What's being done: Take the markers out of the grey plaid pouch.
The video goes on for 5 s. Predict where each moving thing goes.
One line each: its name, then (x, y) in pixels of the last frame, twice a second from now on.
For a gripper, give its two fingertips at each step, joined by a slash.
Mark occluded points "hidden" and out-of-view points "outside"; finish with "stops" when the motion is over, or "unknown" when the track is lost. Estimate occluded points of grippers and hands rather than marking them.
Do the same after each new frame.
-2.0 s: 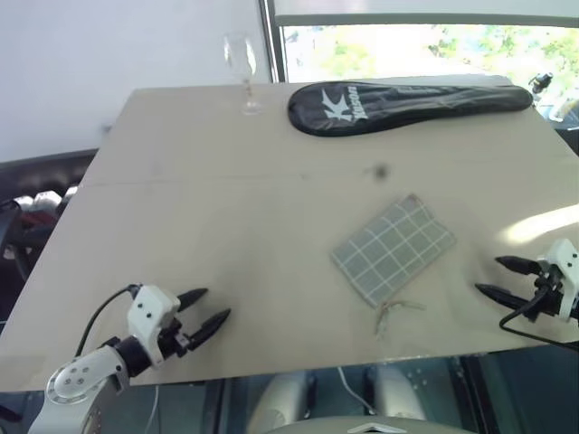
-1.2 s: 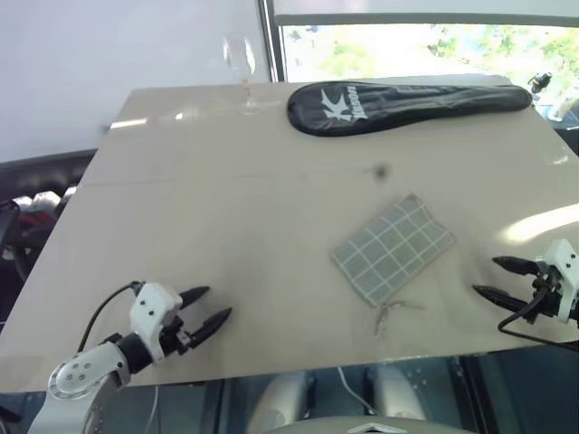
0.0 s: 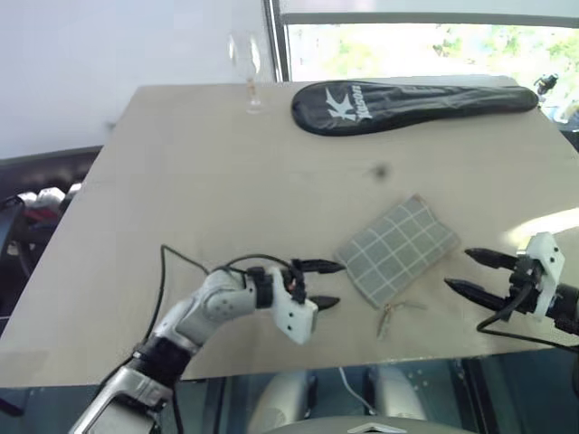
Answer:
grey plaid pouch: (394, 250) (400, 250) (396, 243) (391, 239) (382, 235) (348, 221) (348, 222) (333, 212) (340, 217) (346, 222) (353, 226)
left gripper: (346, 267)/(340, 299) (384, 267)/(376, 297) (383, 269)/(378, 275) (377, 264)/(373, 270) (370, 261)/(365, 267) (337, 245)/(332, 253) (320, 240)/(318, 247) (316, 240)/(315, 245) (317, 243)/(317, 249) (318, 248)/(319, 254) (324, 244)/(326, 250)
right gripper: (464, 250)/(444, 279) (471, 255)/(451, 284) (449, 249)/(430, 278) (392, 286)/(379, 320) (380, 287)/(376, 292) (393, 238)/(392, 241) (432, 225)/(432, 229) (402, 226)/(400, 229) (394, 212)/(393, 216) (399, 200)/(397, 203) (378, 213)/(376, 217)

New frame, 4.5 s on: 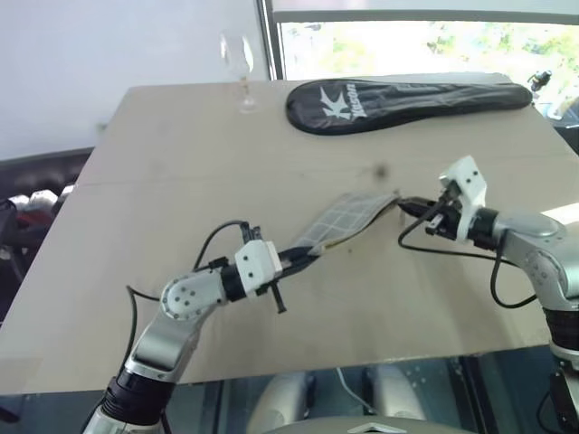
grey plaid pouch: (346, 222) (353, 226) (361, 230) (370, 241) (365, 247) (354, 248) (338, 243) (332, 243) (327, 239) (334, 232) (342, 239)
left gripper: (318, 248)/(319, 254) (324, 244)/(326, 250) (330, 239)/(332, 247) (337, 243)/(340, 251) (341, 258)/(343, 265) (340, 258)/(339, 262) (326, 252)/(324, 255) (315, 256)/(315, 261) (311, 256)/(312, 263) (321, 254)/(324, 261) (325, 257)/(327, 264)
right gripper: (399, 200)/(397, 203) (378, 213)/(376, 217) (357, 227)/(355, 231) (352, 236)/(351, 242) (355, 247)/(354, 255) (347, 243)/(347, 250) (331, 239)/(332, 247) (329, 238)/(331, 249) (329, 235)/(333, 248) (335, 231)/(339, 247) (339, 235)/(341, 252)

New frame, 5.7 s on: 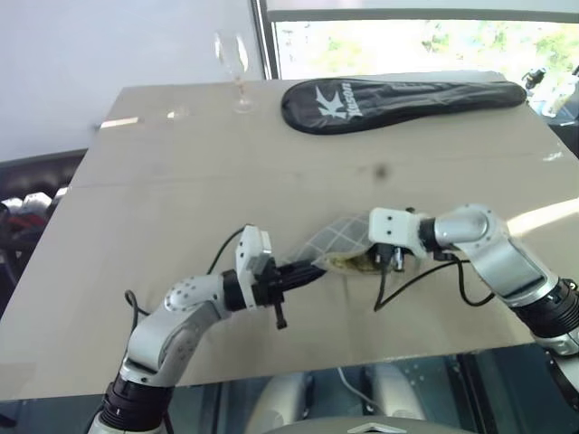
grey plaid pouch: (340, 245) (343, 235) (335, 225) (329, 215) (323, 205) (306, 205) (319, 212) (348, 233) (359, 254) (359, 262) (354, 260)
black marker with red cap: hidden hidden hidden hidden (410, 238) (421, 215) (419, 208) hidden hidden (419, 208) (419, 208)
green highlighter marker: hidden hidden hidden hidden (329, 209) (310, 206) (318, 214) (346, 237) (360, 256) (364, 267) hidden
left gripper: (324, 263)/(326, 269) (326, 254)/(328, 260) (324, 246)/(327, 253) (308, 236)/(310, 241) (288, 224)/(289, 229) (273, 228)/(276, 233) (284, 234)/(287, 239) (311, 245)/(314, 252) (325, 259)/(327, 266) (329, 267)/(331, 275) (325, 265)/(327, 271)
right gripper: (342, 237)/(348, 257) (347, 242)/(348, 253) (345, 241)/(345, 248) (374, 238)/(372, 244) (412, 235)/(408, 241) (416, 208)/(405, 224) (383, 205)/(371, 224) (348, 228)/(345, 239) (355, 247)/(356, 262) stops

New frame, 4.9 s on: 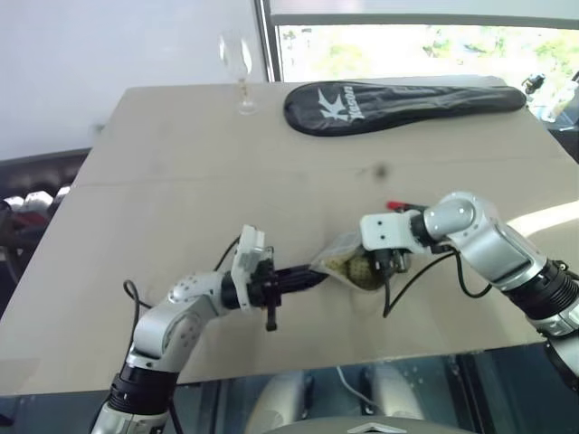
grey plaid pouch: (356, 259) (349, 266) (352, 275) (348, 274) (347, 274) (345, 275) (346, 276) (349, 277) (334, 259) (292, 233) (255, 217)
green highlighter marker: hidden (359, 264) (355, 274) (350, 273) hidden hidden hidden (357, 277) (367, 253) (415, 235) (445, 238)
left gripper: (327, 267)/(328, 274) (322, 264)/(323, 268) (325, 278)/(327, 284) (323, 276)/(325, 282) (323, 277)/(324, 283) (322, 279)/(323, 284) (317, 274)/(318, 278) (311, 268)/(313, 272) (292, 259)/(294, 264) (251, 236)/(254, 240) (217, 225)/(220, 229)
right gripper: (351, 248)/(355, 262) (349, 257)/(353, 273) (341, 266)/(347, 282) (336, 269)/(343, 283) (333, 269)/(340, 283) (331, 270)/(336, 282) (339, 268)/(346, 282) (348, 266)/(356, 284) (371, 243)/(372, 266) (420, 229)/(416, 246) (439, 240)/(432, 262)

